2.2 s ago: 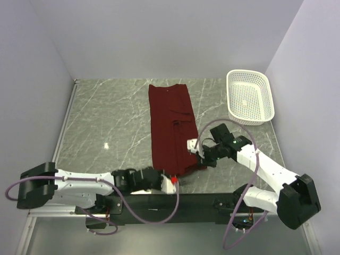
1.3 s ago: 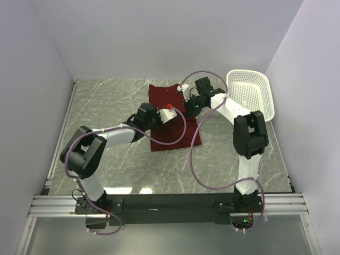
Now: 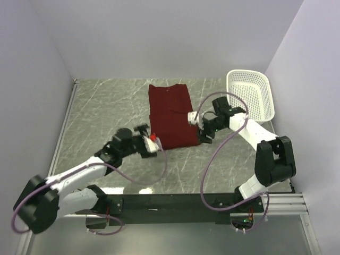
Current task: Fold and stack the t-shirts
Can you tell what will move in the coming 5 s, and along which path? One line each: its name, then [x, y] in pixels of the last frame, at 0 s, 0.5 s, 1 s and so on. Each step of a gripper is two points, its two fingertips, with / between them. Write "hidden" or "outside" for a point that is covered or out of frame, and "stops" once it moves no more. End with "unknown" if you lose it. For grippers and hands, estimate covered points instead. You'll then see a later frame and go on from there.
dark red t-shirt: [172, 117] [172, 117] [172, 117] [173, 121] [174, 133] [173, 141] [171, 135] [170, 133] stops
robot's left gripper: [150, 127]/[156, 145] [157, 140]/[158, 156] [154, 139]/[155, 150] [156, 146]/[156, 146] [165, 172]/[165, 172] [154, 153]/[154, 153] [149, 128]/[149, 128] [147, 125]/[147, 125] [136, 106]/[148, 118] [135, 112]/[151, 116] [135, 130]/[148, 128]
robot's right gripper: [197, 142]/[197, 132] [196, 145]/[195, 135] [197, 148]/[195, 138] [195, 144]/[195, 143] [205, 162]/[205, 162] [192, 136]/[192, 136] [180, 115]/[180, 115] [178, 113]/[178, 113] [177, 107]/[186, 99] [180, 111]/[186, 108] [178, 113]/[183, 113]

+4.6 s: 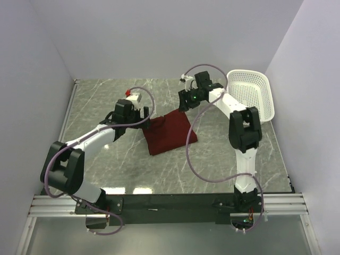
robot's left gripper: [135, 120]/[150, 122] [136, 129]/[148, 127] [142, 125]/[149, 123] [145, 121]/[149, 120] [147, 119]/[147, 119] [147, 115]/[147, 115] [147, 114]/[147, 114] [140, 109]/[149, 106] [154, 128]/[158, 126] [157, 139]/[161, 136] [143, 119]/[153, 117]
robot's right gripper: [179, 111]/[185, 108] [179, 113]/[182, 112] [183, 113]/[183, 113] [184, 113]/[184, 113] [186, 113]/[186, 113] [192, 112]/[192, 112] [194, 112]/[194, 112] [196, 115]/[201, 114] [182, 135]/[182, 135] [187, 145]/[187, 145] [199, 127]/[202, 124]

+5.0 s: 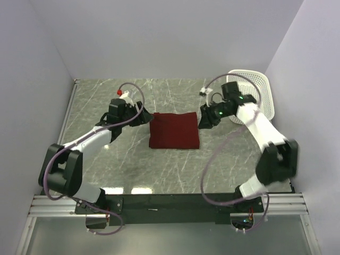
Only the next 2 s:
dark red t-shirt: [174, 131] [174, 131] [149, 119] [123, 108] [107, 100]
robot's left gripper: [144, 120]/[153, 117] [148, 135]/[156, 133] [153, 131]/[153, 131] [100, 108]/[101, 108] [80, 105]/[86, 103]
robot's right gripper: [198, 128]/[200, 126] [209, 130]/[220, 123] stops

